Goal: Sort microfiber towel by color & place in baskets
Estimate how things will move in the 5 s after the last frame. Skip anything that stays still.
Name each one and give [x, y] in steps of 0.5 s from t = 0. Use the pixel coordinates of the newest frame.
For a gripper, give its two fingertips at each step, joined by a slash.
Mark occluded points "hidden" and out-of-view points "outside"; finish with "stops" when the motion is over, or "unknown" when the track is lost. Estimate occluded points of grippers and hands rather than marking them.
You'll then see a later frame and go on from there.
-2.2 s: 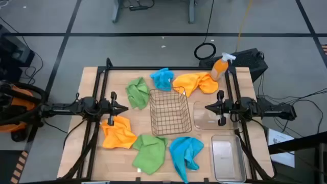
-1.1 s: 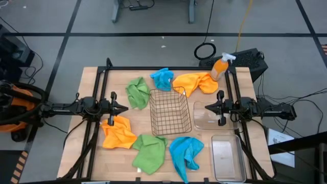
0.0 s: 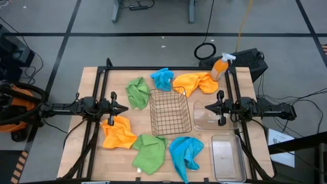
robot's left gripper: [128, 109]/[128, 110] [128, 109]/[128, 110] [128, 109]/[128, 110] [128, 109]/[128, 110] [128, 109]/[128, 110] [128, 108]/[128, 109] [128, 108]/[128, 109] [128, 108]/[128, 109] [128, 105]/[128, 105] [130, 98]/[130, 98] [133, 87]/[133, 87]
robot's right gripper: [205, 107]/[205, 107] [205, 107]/[205, 107] [205, 107]/[205, 107] [207, 105]/[207, 105] [215, 97]/[215, 97] [212, 91]/[212, 91] [207, 93]/[207, 93] [215, 90]/[215, 90] [217, 90]/[217, 90] [216, 89]/[216, 89] [214, 89]/[214, 89]

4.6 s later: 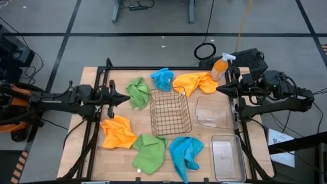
robot's left gripper: [131, 97]/[131, 97] [133, 86]/[133, 86] [150, 94]/[150, 94] [174, 100]/[174, 102] [184, 105]/[184, 108] [190, 105]/[190, 108] [196, 109]/[196, 112] [206, 114]/[206, 116] [206, 115]/[205, 115] [201, 115]/[201, 115] [198, 113]/[198, 113]
robot's right gripper: [215, 89]/[215, 89] [214, 89]/[214, 89] [214, 89]/[214, 89] [210, 91]/[210, 91] [204, 93]/[204, 93] [201, 88]/[201, 88] [197, 73]/[197, 73] [195, 89]/[195, 89] [191, 87]/[191, 87] [196, 83]/[196, 83] [220, 60]/[220, 60]

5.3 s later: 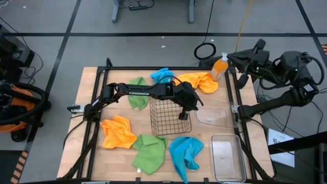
wire basket: [170, 111] [160, 114] stops
clear plastic bin: [217, 112] [208, 120] [206, 122] stops
robot's left gripper: [194, 108]/[194, 109] [188, 113]/[188, 113] [188, 115]/[188, 115] [187, 111]/[187, 112] [168, 108]/[168, 108] [157, 91]/[157, 91] [146, 84]/[146, 84] [133, 92]/[134, 94] [134, 95]/[137, 99] [133, 91]/[136, 97] [133, 88]/[134, 89]
robot's right gripper: [225, 56]/[225, 56] [236, 50]/[236, 50] [214, 64]/[214, 64] [203, 81]/[203, 81] [201, 101]/[201, 101] [196, 97]/[196, 97] [194, 98]/[194, 98] [194, 98]/[194, 98] [194, 99]/[194, 99] [194, 101]/[194, 101] [194, 105]/[194, 105]

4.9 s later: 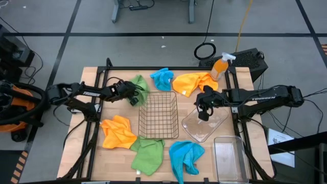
green microfiber towel: [138, 90] [138, 80] [146, 80] [159, 96] [166, 108] [169, 109] stops
robot's left gripper: [134, 90]/[134, 90] [134, 77]/[134, 77] [135, 68]/[135, 68] [156, 96]/[156, 96] [160, 108]/[160, 108] [163, 107]/[163, 107] [166, 110]/[166, 110] [166, 109]/[166, 109] [167, 104]/[167, 104] [169, 105]/[169, 105] [170, 108]/[170, 108]
robot's right gripper: [194, 104]/[194, 104] [192, 108]/[192, 108] [184, 107]/[184, 107] [184, 112]/[184, 111] [188, 125]/[188, 117] [175, 128]/[177, 116] [178, 134]/[178, 122] [184, 124]/[186, 111] [179, 121]/[182, 106] [170, 118]/[174, 103] [168, 118]/[170, 106]

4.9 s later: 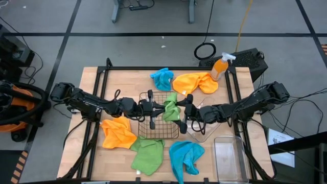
green microfiber towel: [171, 108] [173, 110] [185, 108] [201, 105] [208, 105] [210, 105] [210, 106] [210, 107] [209, 108] [208, 108] [206, 110]
robot's left gripper: [170, 108]/[170, 108] [169, 105]/[170, 106] [168, 106]/[169, 116] [174, 118]/[174, 128] [195, 131]/[195, 141] [198, 135]/[198, 144] [197, 137]/[197, 143] [195, 141]/[194, 145] [183, 134]/[183, 137] stops
robot's right gripper: [168, 117]/[171, 104] [169, 115]/[169, 115] [186, 113]/[186, 112] [202, 110]/[202, 109] [209, 111]/[209, 111] [211, 111]/[211, 111] [211, 111]/[211, 111] [211, 113]/[211, 113] [209, 113]/[209, 112] [208, 114]/[209, 113] [207, 115]/[207, 113]

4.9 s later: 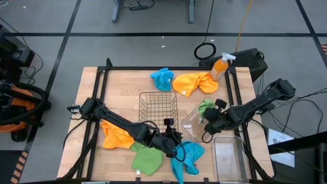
green microfiber towel: [206, 109] [205, 111] [203, 115] [201, 118] [202, 119] [202, 120] [203, 119] [203, 117] [203, 113] [201, 110] [201, 110]
clear plastic bin: [204, 120] [204, 120] [204, 120] [204, 120] [205, 120] [205, 120] [205, 119] [205, 117] [203, 113] stops
robot's left gripper: [182, 134]/[182, 137] [182, 134]/[183, 137] [182, 134]/[183, 137] [182, 134]/[182, 137] [184, 138]/[184, 141] stops
robot's right gripper: [207, 115]/[207, 113] [206, 118]/[208, 113] [206, 120]/[208, 113] [204, 119]/[206, 111] [206, 124]/[206, 120] [209, 138]/[209, 134] [204, 144]/[203, 140] [201, 139]/[201, 135] [194, 130]/[194, 127] [188, 123]/[189, 120] [194, 122]/[195, 118]

